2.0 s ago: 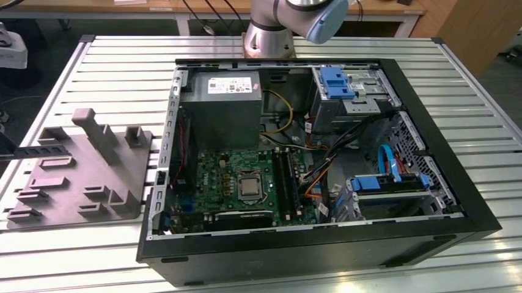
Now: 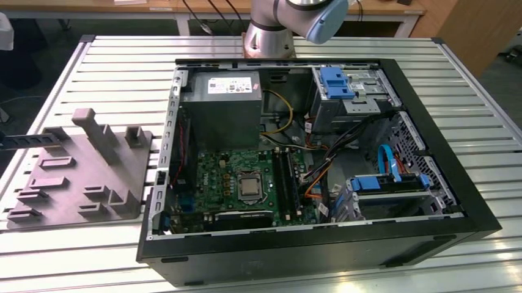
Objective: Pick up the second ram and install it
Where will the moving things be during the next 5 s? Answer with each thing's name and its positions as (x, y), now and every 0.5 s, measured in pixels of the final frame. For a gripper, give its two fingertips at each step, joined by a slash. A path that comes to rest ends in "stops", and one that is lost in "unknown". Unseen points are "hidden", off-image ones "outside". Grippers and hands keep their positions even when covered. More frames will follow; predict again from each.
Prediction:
blue RAM stick: (4, 142) (2, 139) (0, 136) (0, 132) (0, 129) (0, 127) (0, 123) (0, 118) (0, 114) (0, 110) (0, 109)
gripper: (1, 146)/(0, 147) outside outside outside outside outside outside outside outside outside outside

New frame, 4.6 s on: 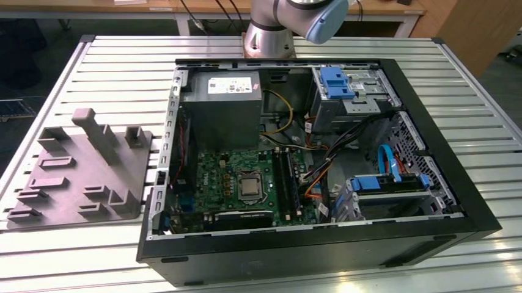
blue RAM stick: (0, 109) (0, 108) (0, 108) (0, 107) (0, 107) (0, 107) (1, 107) (4, 107) (11, 107) (20, 107) (31, 107)
gripper: outside outside outside outside outside outside outside outside (8, 111)/(8, 112) (18, 110)/(17, 111) (28, 110)/(28, 111)

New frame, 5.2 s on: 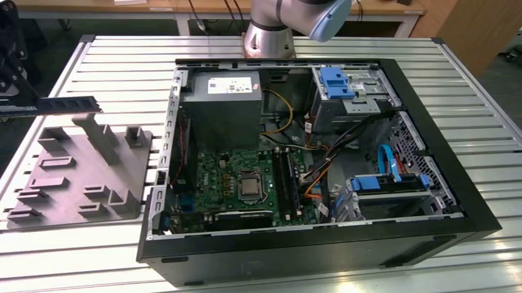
blue RAM stick: (35, 107) (45, 106) (55, 106) (65, 106) (76, 105) (88, 105) (99, 104) (111, 104) (125, 104) (139, 104) (153, 103)
gripper: (32, 110)/(32, 111) (42, 109)/(42, 110) (52, 109)/(52, 110) (62, 109)/(61, 110) (72, 109)/(72, 109) (83, 108)/(83, 109) (95, 108)/(94, 109) (106, 107)/(106, 108) (119, 107)/(119, 108) (133, 106)/(133, 107) (148, 106)/(148, 107)

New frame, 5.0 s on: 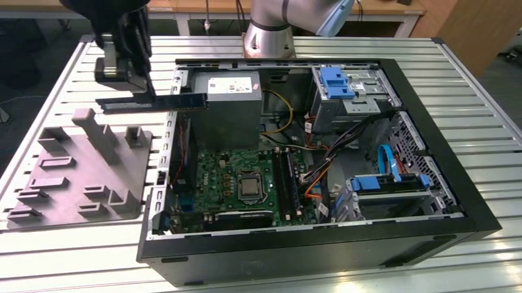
blue RAM stick: (153, 103) (167, 103) (182, 103) (197, 102) (211, 102) (225, 102) (238, 102) (246, 105) (253, 107) (258, 109) (258, 111)
gripper: (148, 106)/(148, 107) (163, 106)/(163, 106) (178, 105)/(178, 106) (193, 105)/(193, 106) (207, 105)/(207, 105) (222, 104)/(222, 105) (235, 104)/(235, 105) (242, 106)/(242, 107) (249, 108)/(250, 109) (254, 111)/(255, 111) (256, 114)/(256, 115)

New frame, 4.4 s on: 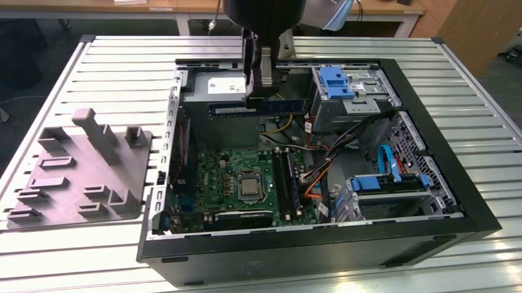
blue RAM stick: (258, 108) (258, 111) (258, 113) (258, 115) (258, 118) (259, 120) (259, 123) (259, 125) (259, 128) (259, 131) (259, 134)
gripper: (254, 110)/(254, 111) (256, 114)/(256, 114) (256, 115)/(256, 115) (256, 115)/(256, 116) (256, 119)/(256, 120) (256, 122)/(256, 123) (256, 125)/(256, 126) (256, 127)/(256, 128) (256, 129)/(256, 130) (256, 133)/(256, 133) (256, 135)/(256, 136)

